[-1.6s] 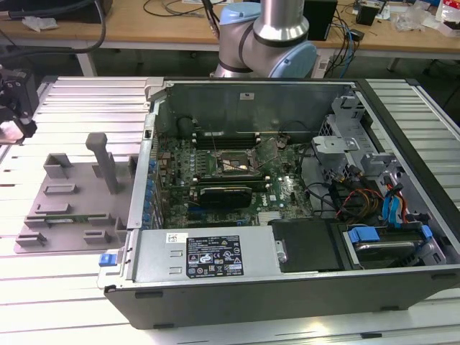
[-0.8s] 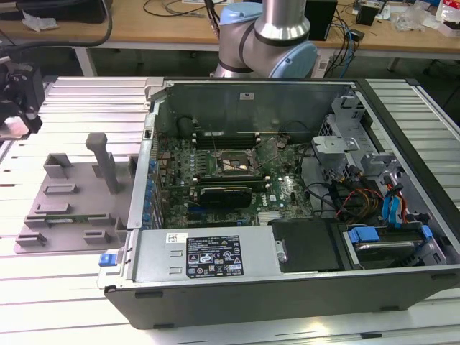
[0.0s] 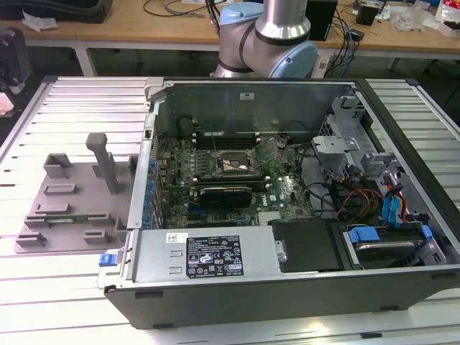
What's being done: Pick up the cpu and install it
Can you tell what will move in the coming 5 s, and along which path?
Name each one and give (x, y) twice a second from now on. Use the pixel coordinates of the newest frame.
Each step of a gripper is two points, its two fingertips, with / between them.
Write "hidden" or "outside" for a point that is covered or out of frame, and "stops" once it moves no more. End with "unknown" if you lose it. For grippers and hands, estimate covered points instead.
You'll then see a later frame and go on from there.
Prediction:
silver square CPU: (0, 104) (4, 103) (8, 101) (12, 99) (16, 98) (34, 97) (49, 97) (65, 97) (83, 97) (101, 97) (118, 97)
gripper: (27, 111)/outside (23, 105)/outside (24, 105)/outside (38, 105)/(4, 105) (50, 105)/(16, 105) (65, 105)/(32, 105) (78, 104)/(45, 105) (91, 104)/(58, 105) (107, 104)/(75, 104) (124, 104)/(92, 104) (143, 103)/(111, 104)

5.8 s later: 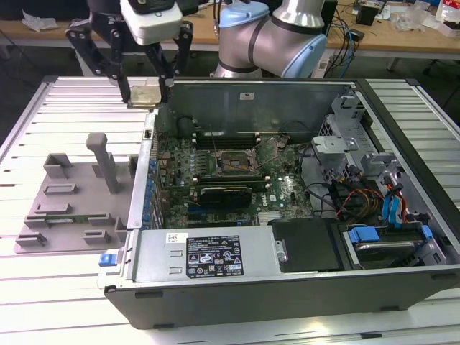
silver square CPU: (144, 97) (159, 97) (177, 97) (193, 96) (206, 96) (222, 96) (238, 96) (251, 97) (257, 100) (262, 103) (265, 106)
gripper: (167, 103)/(135, 103) (181, 103)/(150, 103) (195, 103)/(163, 103) (211, 103)/(180, 103) (224, 102)/(193, 102) (237, 102)/(207, 102) (252, 102)/(221, 102) (270, 102)/(240, 102) (280, 102)/(250, 102) (280, 105)/(250, 105) (279, 110)/(249, 110)

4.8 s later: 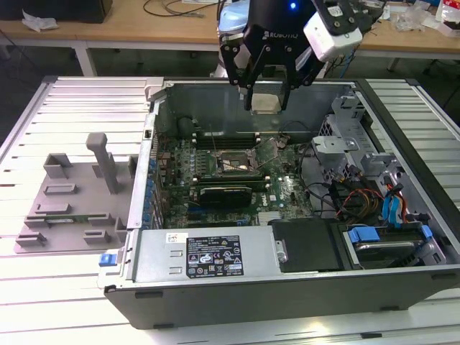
silver square CPU: (265, 104) (264, 109) (261, 115) (259, 121) (257, 126) (255, 129) (252, 129) (250, 129) (248, 129) (247, 129) (244, 130)
gripper: (279, 108)/(250, 108) (278, 113)/(249, 113) (275, 120)/(247, 121) (272, 125)/(245, 125) (270, 130)/(243, 131) (267, 132)/(241, 132) (265, 133)/(240, 133) (263, 132)/(238, 133) (260, 132)/(235, 132) (259, 132)/(234, 133) (257, 134)/(233, 134)

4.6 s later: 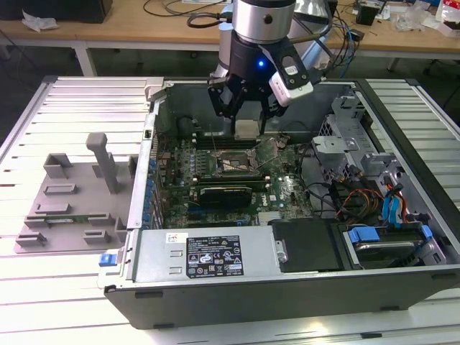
silver square CPU: (247, 129) (244, 131) (242, 133) (241, 135) (240, 138) stops
gripper: (259, 133)/(234, 133) (256, 134)/(232, 134) (253, 135)/(230, 135) (251, 139)/(228, 139) (251, 142)/(228, 142) stops

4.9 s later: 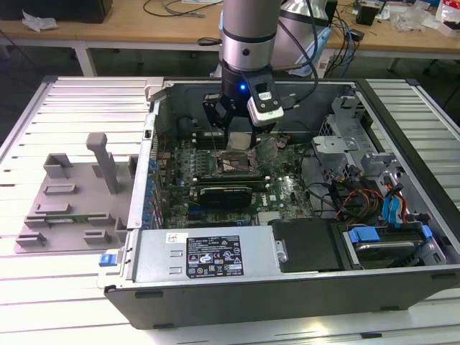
gripper: (251, 145)/(229, 142) (251, 146)/(230, 141) (251, 148)/(230, 141) (251, 149)/(231, 140) (250, 150)/(233, 140) (249, 152)/(234, 140) (248, 154)/(235, 140) (246, 155)/(237, 141) (245, 157)/(238, 141) stops

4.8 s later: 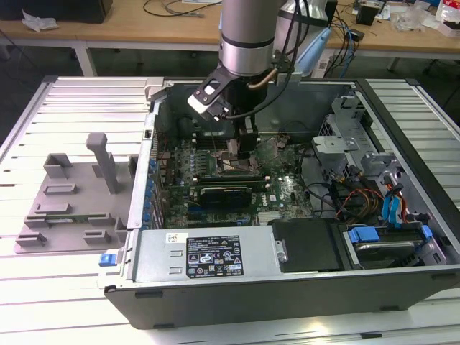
silver square CPU: (239, 147) (240, 149) (240, 151) (240, 153) (240, 154) (239, 155) (238, 157) (235, 159) stops
gripper: (243, 158)/(239, 142) (244, 161)/(240, 145) (243, 162)/(240, 147) (243, 164)/(240, 149) (242, 164)/(239, 149) (242, 165)/(238, 150) (240, 165)/(236, 150) (238, 168)/(235, 154) stops

